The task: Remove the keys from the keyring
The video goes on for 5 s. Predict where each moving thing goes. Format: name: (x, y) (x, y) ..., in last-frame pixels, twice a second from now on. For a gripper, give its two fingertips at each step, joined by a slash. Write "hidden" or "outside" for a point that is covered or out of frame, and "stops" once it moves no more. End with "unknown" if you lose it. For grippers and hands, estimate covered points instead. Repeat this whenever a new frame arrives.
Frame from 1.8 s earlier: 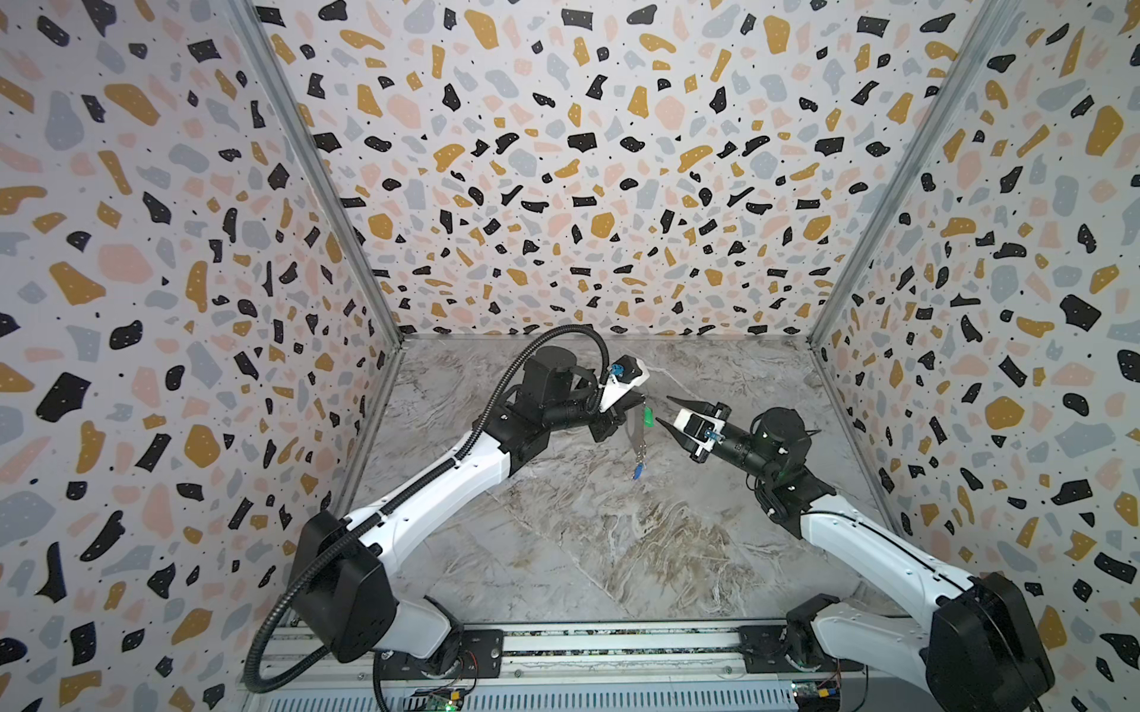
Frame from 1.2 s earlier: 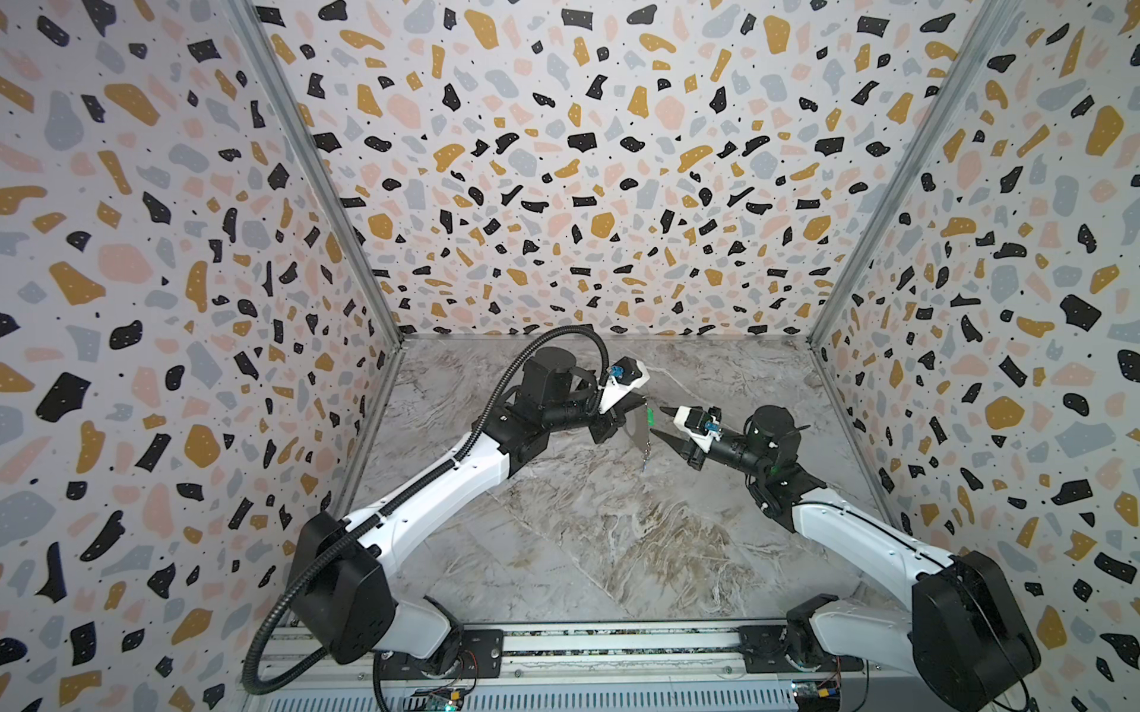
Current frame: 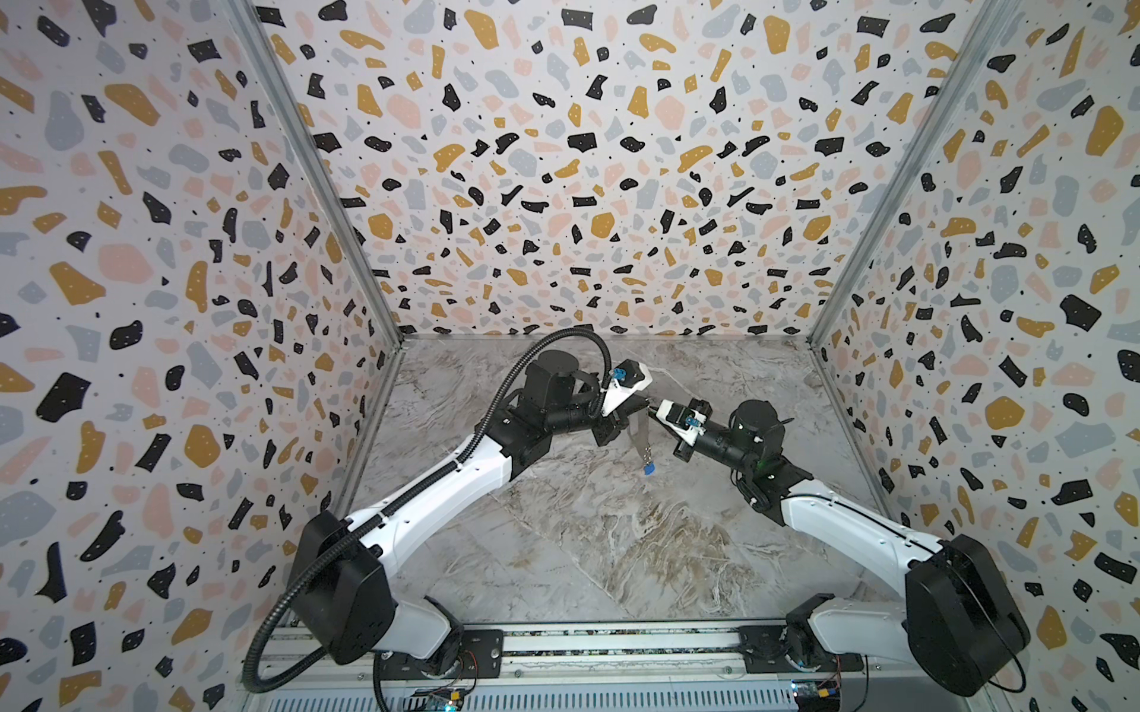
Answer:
robot's right gripper: (645, 409)/(646, 408) (652, 400)/(653, 398) (654, 393)/(655, 392) (658, 388)/(659, 387) (659, 387)/(660, 385) (658, 386)/(659, 385) (663, 387)/(664, 385) (660, 390)/(661, 388) (655, 392)/(656, 390) (655, 395)/(655, 394) (652, 403)/(652, 402)

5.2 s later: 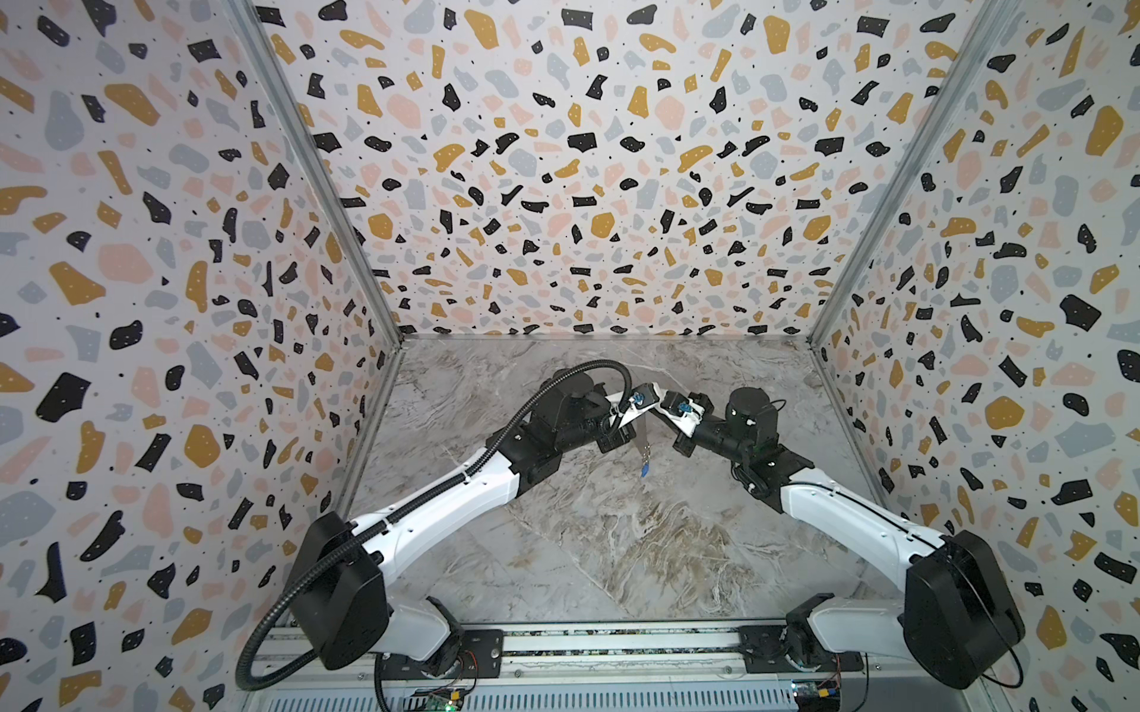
large flat metal keyring: (641, 429) (639, 432) (637, 431) (636, 429) (634, 428) (640, 419) (648, 417) (653, 422) (657, 424) (655, 415) (648, 407)
robot's left gripper: (643, 404)/(643, 404) (637, 401)/(638, 402) (634, 397)/(634, 398) (632, 394)/(633, 394) (633, 392)/(634, 393) (639, 388)/(639, 388) (649, 387)/(650, 387) (655, 397)/(655, 398) (661, 400)/(661, 401) (656, 393)/(659, 401) (622, 373)/(634, 391)
robot's right gripper: (648, 405)/(649, 404) (647, 410)/(648, 408) (647, 405)/(648, 404) (650, 398)/(651, 397) (653, 393)/(654, 391) (658, 385)/(659, 383) (664, 380)/(665, 378) (667, 387)/(667, 385) (667, 387)/(668, 386) (663, 378)/(663, 377) (663, 376)/(664, 374)

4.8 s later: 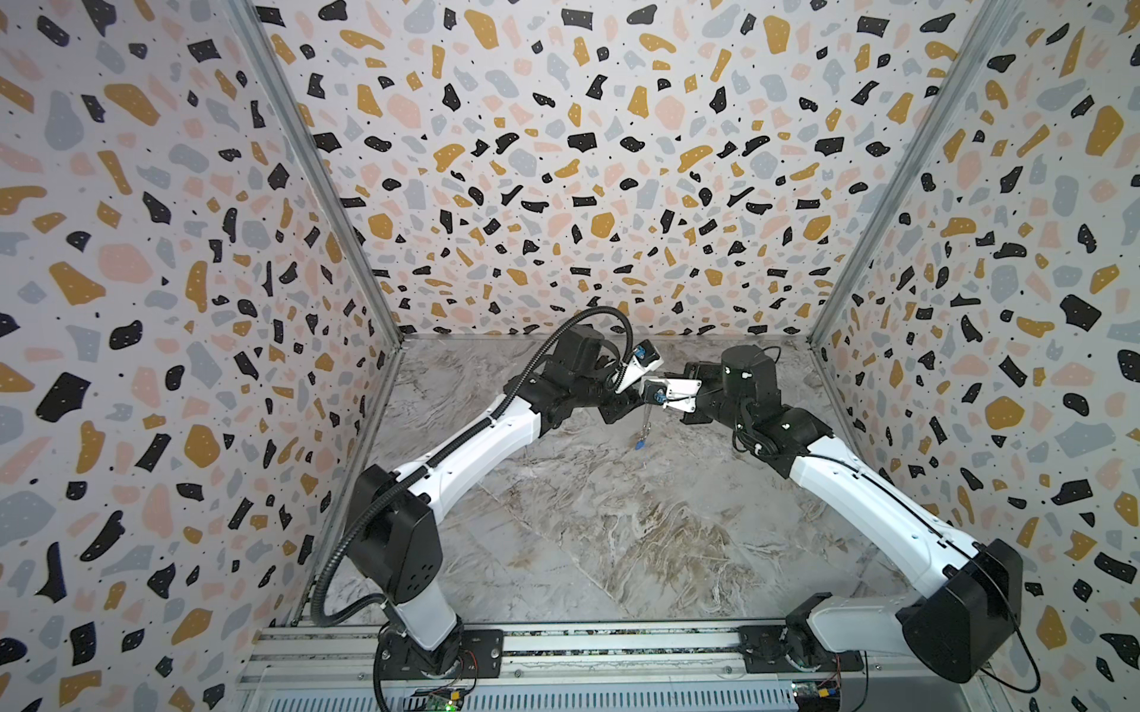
large flat metal keyring: (648, 402) (648, 415) (648, 418) (648, 421) (648, 423) (648, 424) stops
blue-capped key: (641, 441) (648, 461) hidden hidden hidden hidden hidden hidden (628, 466) (638, 475) (648, 466)
robot's left gripper: (639, 380)/(649, 398) (602, 377)/(617, 395) (612, 394)/(628, 414) (627, 403)/(643, 423) (630, 410)/(652, 429) (643, 412)/(666, 434) (644, 404)/(665, 421) (635, 403)/(653, 417) (626, 398)/(644, 412) (627, 413)/(642, 429) (633, 414)/(649, 432)
robot's right gripper: (664, 374)/(665, 372) (660, 378)/(660, 376) (655, 388)/(656, 386) (659, 396)/(659, 394) (659, 396)/(660, 394) (656, 397)/(657, 396) (655, 396)/(656, 395) (657, 396)/(657, 395) (659, 398)/(659, 397) (655, 408)/(656, 407) (654, 407)/(655, 405)

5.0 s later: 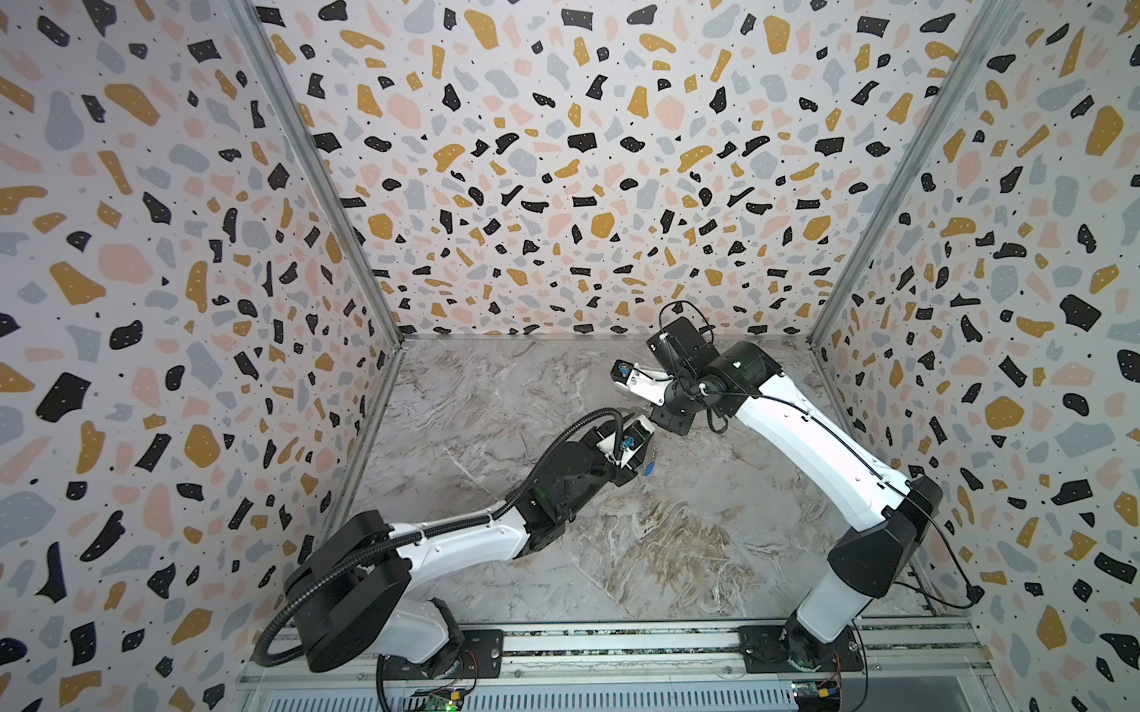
large flat metal keyring: (647, 433) (636, 421) (626, 409) stops
blue-capped key: (648, 466) hidden hidden hidden hidden hidden (616, 456) hidden hidden hidden hidden
robot's left gripper: (633, 414)/(649, 432) (602, 400)/(620, 417) (590, 376)/(606, 395) (595, 354)/(608, 373) (613, 361)/(623, 378) (618, 356)/(627, 372) (627, 368)/(632, 379) stops
robot's right gripper: (654, 407)/(655, 405) (656, 395)/(657, 394) (652, 364)/(653, 362) (642, 372)/(642, 370) (640, 363)/(640, 362) (634, 363)/(634, 362) (631, 365)/(631, 364) (632, 363)/(632, 362) (636, 359)/(636, 359) stops

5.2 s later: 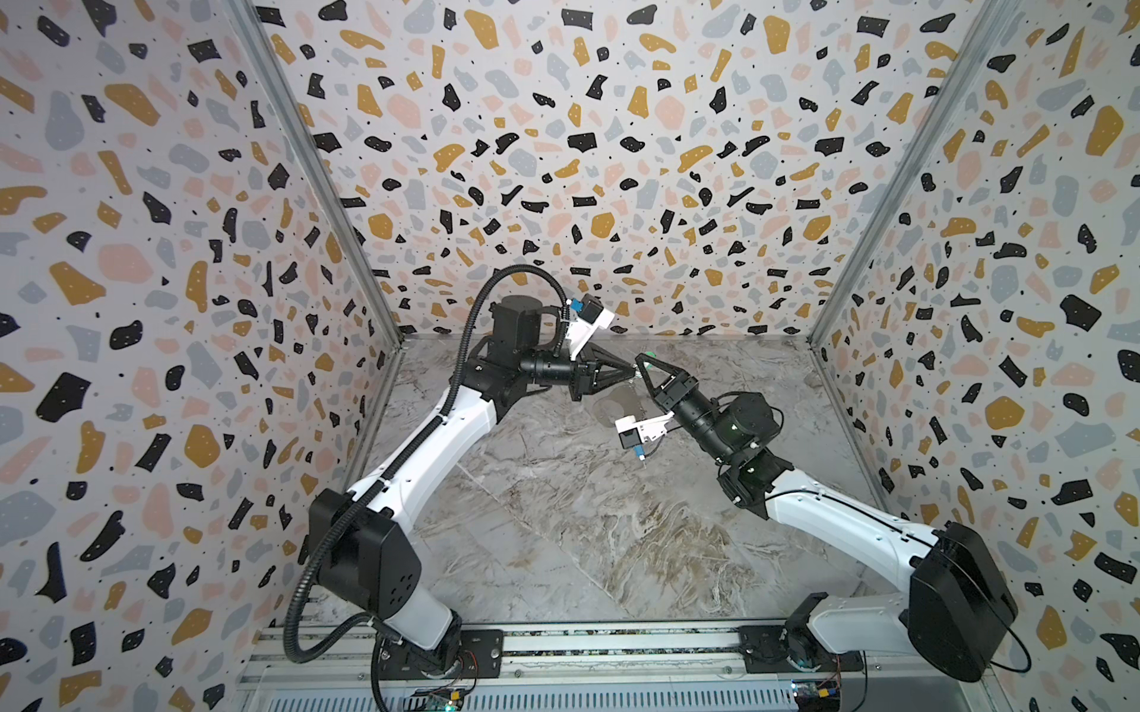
blue-capped key: hidden (623, 449) hidden hidden hidden hidden hidden (641, 420) (637, 427) stops
robot's right gripper: (638, 356)/(638, 355) (638, 354)/(638, 354) (638, 353)/(638, 352) (641, 352)/(640, 349) (640, 355)/(640, 347) (641, 359)/(644, 344) (652, 357)/(660, 334) (658, 361)/(671, 326) (682, 374)/(697, 338) (675, 378)/(679, 355) (660, 381)/(661, 363)

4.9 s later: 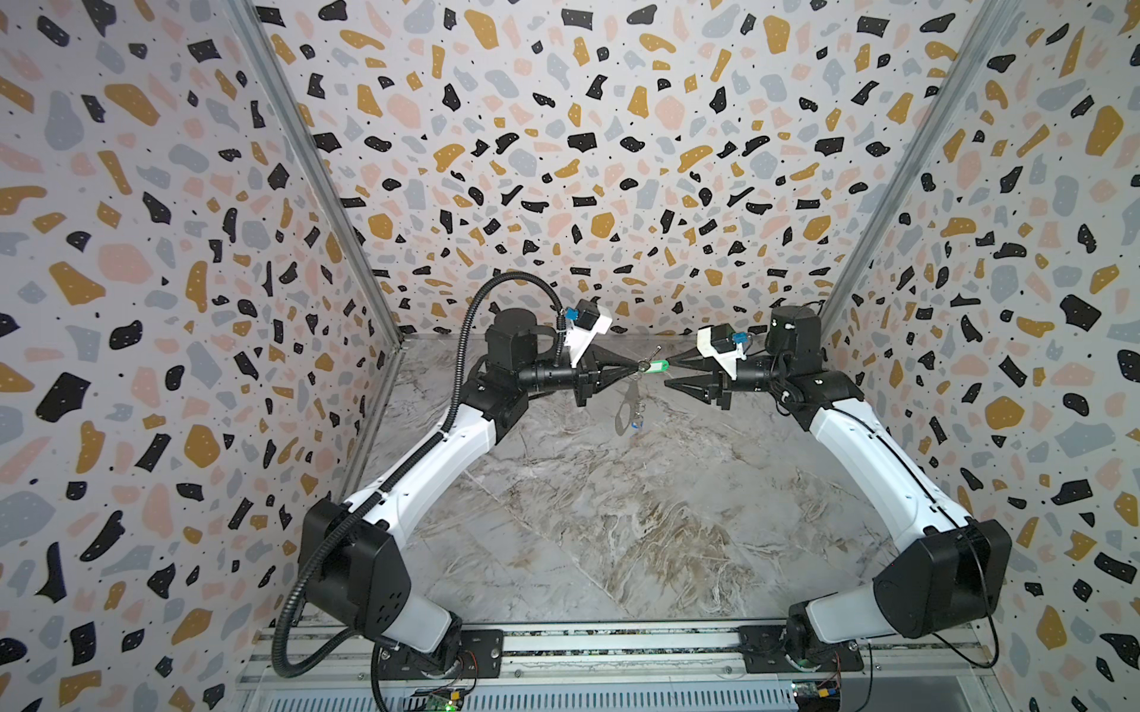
blue-capped key: (636, 424) (627, 434) (631, 425) (628, 424) (631, 431) (624, 427) (619, 431) (614, 440) (610, 447) hidden hidden
robot's left gripper: (637, 366)/(638, 367) (638, 368)/(638, 368) (639, 373)/(639, 374) (638, 375)/(638, 375) (637, 376)/(637, 376) (615, 361)/(624, 379) (624, 383)/(636, 402) (623, 376)/(635, 392) stops
robot's right gripper: (663, 383)/(665, 364) (653, 377)/(653, 366) (646, 372)/(645, 362) (643, 374)/(643, 370) (644, 375)/(644, 374) (644, 374)/(644, 373) (641, 371)/(641, 370) (638, 368)/(638, 367) stops

